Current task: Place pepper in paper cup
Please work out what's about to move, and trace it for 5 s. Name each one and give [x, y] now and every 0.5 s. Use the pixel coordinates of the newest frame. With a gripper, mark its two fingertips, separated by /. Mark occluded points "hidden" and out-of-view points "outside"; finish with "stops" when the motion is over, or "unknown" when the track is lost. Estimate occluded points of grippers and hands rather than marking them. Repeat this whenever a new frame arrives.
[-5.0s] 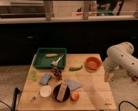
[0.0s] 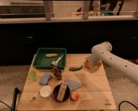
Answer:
robot's right gripper: [91, 71]/[86, 58] [89, 71]/[83, 58] [86, 71]/[81, 59] [84, 71]/[79, 59] [82, 72]/[77, 60] [81, 72]/[77, 61] [80, 73]/[76, 61] [77, 74]/[74, 62] [77, 74]/[74, 62] stops

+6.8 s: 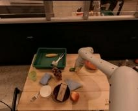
green chili pepper: [76, 69] [76, 68] [75, 67] [75, 66] [75, 65] [73, 66] [75, 69] [77, 70] stops
robot's right gripper: [75, 69]/[75, 68] [75, 68]/[75, 68] [74, 66]/[74, 65] [75, 67]/[74, 62] [76, 68]/[72, 57] [74, 65]/[72, 58] [75, 68]/[70, 58] [75, 68]/[69, 57] [77, 71]/[70, 61] [79, 73]/[71, 64] [80, 74]/[72, 65]

